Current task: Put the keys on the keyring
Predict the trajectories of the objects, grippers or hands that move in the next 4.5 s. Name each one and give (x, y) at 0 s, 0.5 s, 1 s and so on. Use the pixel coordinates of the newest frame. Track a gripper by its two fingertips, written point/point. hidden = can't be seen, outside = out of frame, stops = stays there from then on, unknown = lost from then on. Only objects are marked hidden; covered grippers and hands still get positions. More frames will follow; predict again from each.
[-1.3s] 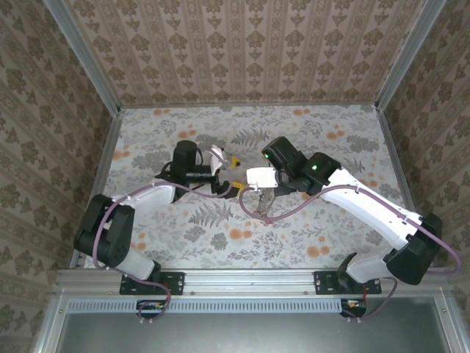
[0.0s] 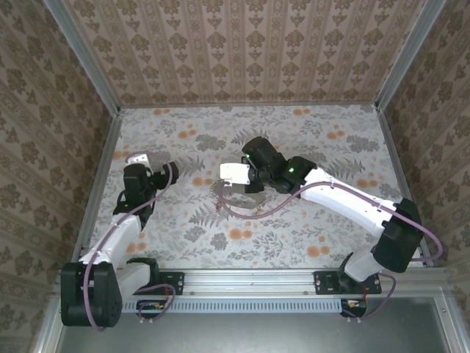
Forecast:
large metal keyring with tagged keys: (239, 196) (236, 182) (246, 186) (261, 196) (273, 203) (277, 204) stops
robot's left gripper: (147, 172)/(171, 165) (146, 177)/(168, 168) (144, 185)/(164, 172) (133, 188)/(154, 174) (126, 178)/(151, 168) (138, 172)/(164, 169) (146, 168)/(172, 170) (142, 164)/(167, 165) stops
robot's right gripper: (239, 174)/(239, 173) (235, 161)/(235, 160) (255, 175)/(255, 174) (276, 208)/(276, 206) (278, 229)/(282, 220) (279, 189)/(297, 162) (320, 174)/(349, 169) (319, 173)/(346, 171) (313, 167)/(338, 166) (313, 162)/(338, 161)

